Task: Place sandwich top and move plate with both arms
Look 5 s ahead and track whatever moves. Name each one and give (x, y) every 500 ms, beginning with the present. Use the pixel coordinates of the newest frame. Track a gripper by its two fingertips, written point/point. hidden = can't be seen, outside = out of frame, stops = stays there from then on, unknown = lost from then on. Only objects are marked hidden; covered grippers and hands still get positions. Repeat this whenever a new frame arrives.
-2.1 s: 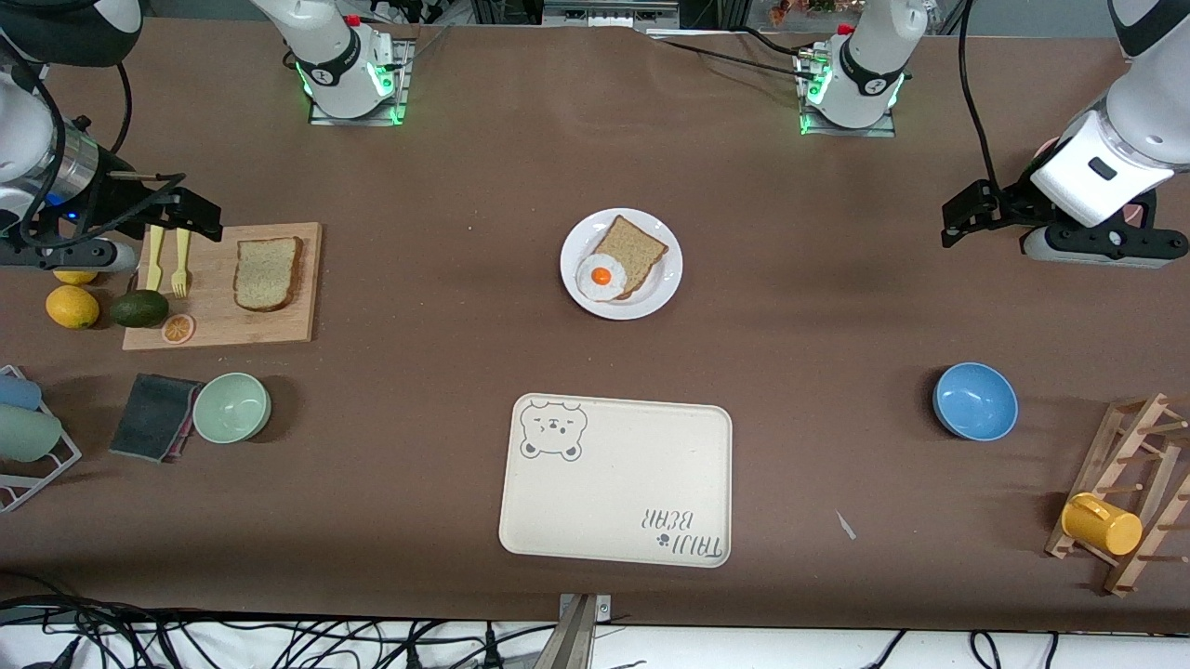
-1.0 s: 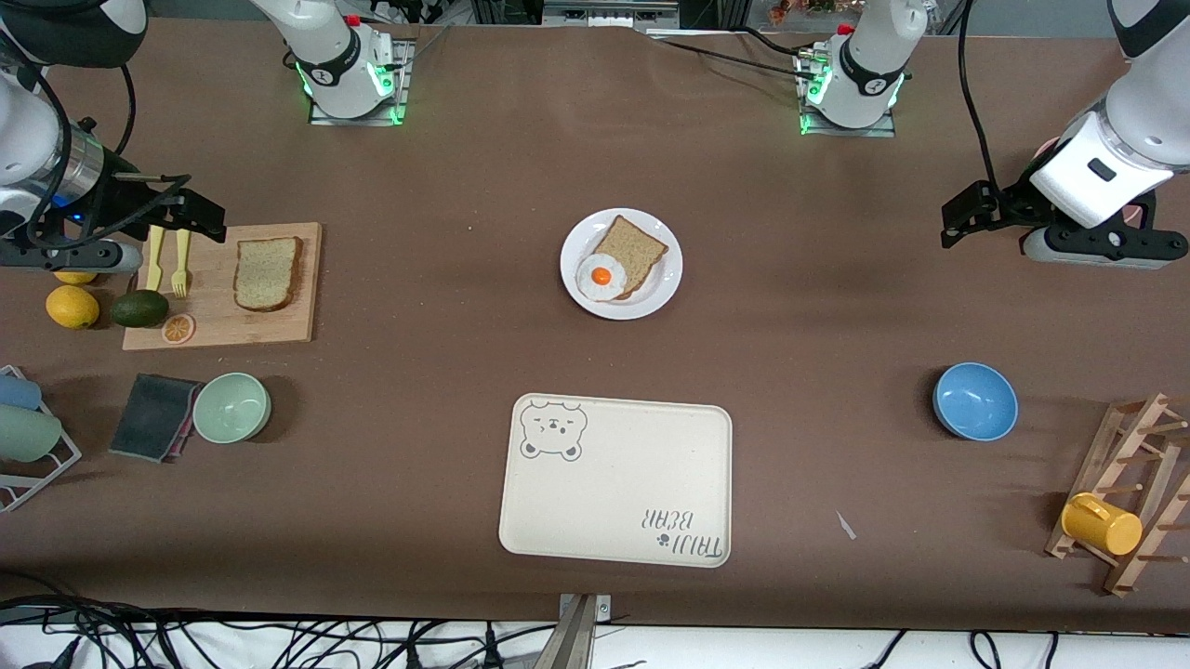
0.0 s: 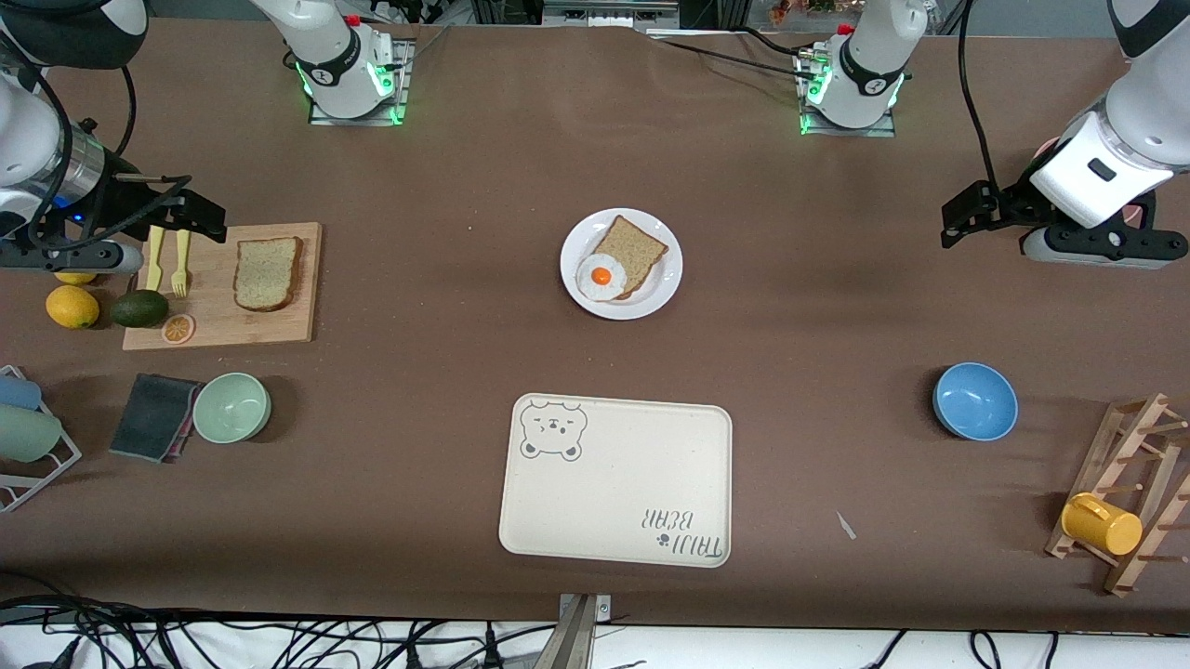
top bread slice: (268, 273) (268, 273) (268, 273) (268, 273) (268, 273) (268, 273) (268, 273) (268, 273) (268, 273) (269, 281) (375, 274)
robot's right gripper: (151, 235)/(222, 236) (152, 235)/(222, 236) (154, 237)/(224, 238) (197, 257)/(264, 255) (228, 274)/(290, 275) (260, 273)/(313, 277) (271, 265)/(314, 270) (284, 268)/(300, 270) (287, 270)/(290, 270) (275, 266)/(278, 266) (370, 262)/(374, 263)

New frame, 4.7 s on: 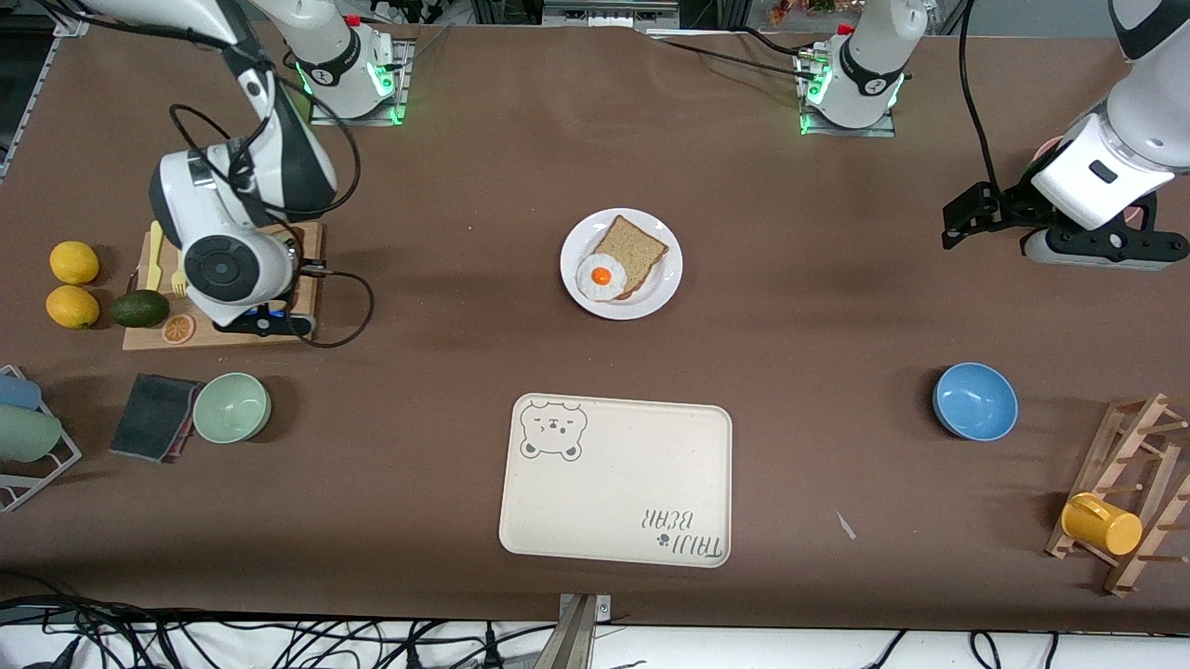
top bread slice: (270, 284) (422, 270) (528, 261) (578, 258) (614, 258) stops
robot's left gripper: (946, 241)/(1018, 247) (945, 243)/(1016, 249) (944, 245)/(1015, 251) (944, 246)/(1015, 251) (939, 244)/(1010, 251) (939, 244)/(1010, 251) (923, 248)/(990, 255) (829, 261)/(887, 273) (720, 274)/(766, 288) (662, 279)/(702, 297) (660, 275)/(688, 295)
robot's right gripper: (286, 265)/(289, 265) (430, 254)/(433, 254) (563, 236)/(566, 236) (610, 233)/(613, 234) (632, 240)/(635, 240) (631, 254)/(652, 256) (573, 259)/(627, 266) (437, 270)/(498, 273) (257, 251)/(324, 250) (127, 243)/(200, 240) (119, 242)/(194, 239)

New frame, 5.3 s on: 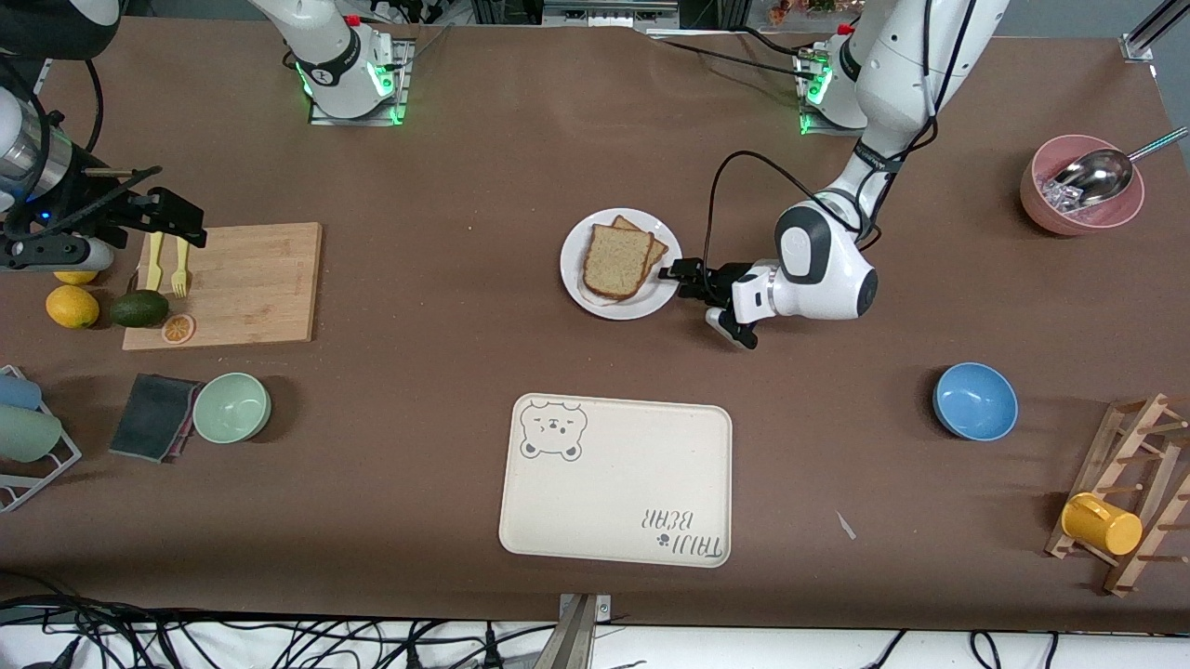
top bread slice: (617, 262) (615, 262) (614, 262) (610, 278) (615, 333) (625, 399) (634, 464) (628, 476) (618, 474) stops
white round plate: (621, 264) (619, 264) (619, 264) (616, 280) (622, 333) (631, 396) (640, 459) (633, 471) (623, 469) stops
bottom toast slice: (628, 256) (627, 256) (627, 256) (624, 271) (627, 322) (633, 383) (638, 445) (632, 457) stops
robot's left gripper: (660, 273)/(680, 291) (653, 273)/(665, 284) (656, 280)/(658, 281) (655, 290)/(656, 291) (664, 333)/(665, 334) (673, 399)/(674, 399) (689, 456)/(690, 456) (674, 457)/(675, 456) (662, 459)/(666, 459) (662, 466)/(682, 467) (676, 462)/(705, 471)

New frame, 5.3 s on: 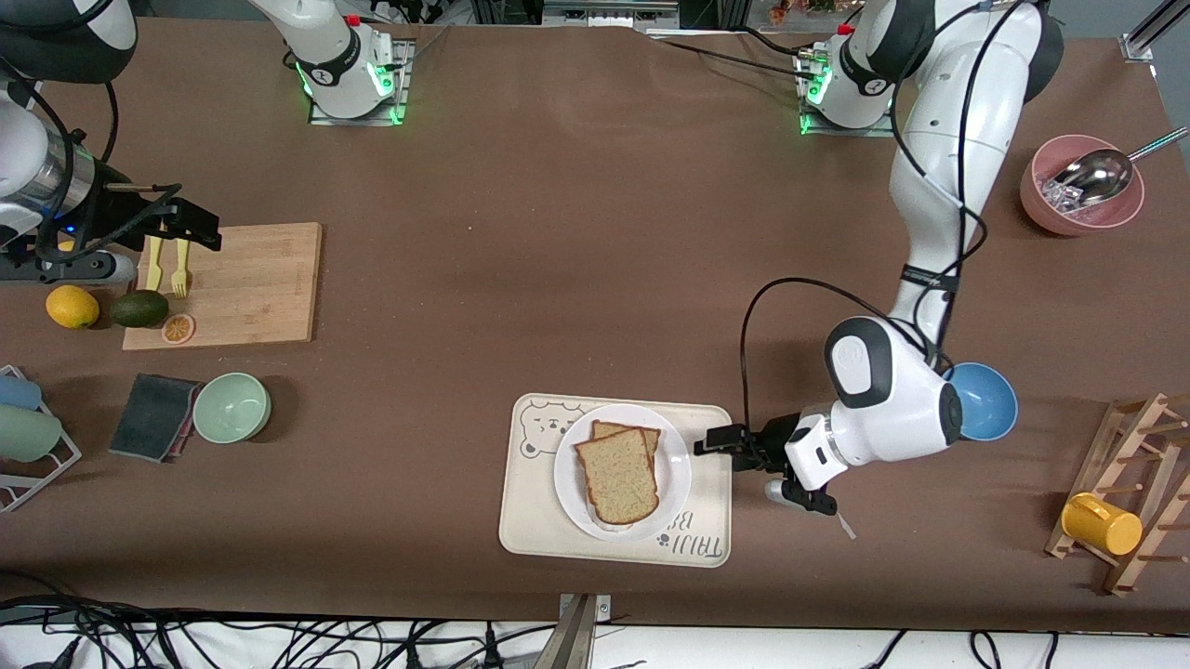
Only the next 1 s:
robot's left gripper: (695, 449)/(730, 464) (770, 406)/(819, 429) (867, 327)/(935, 352)

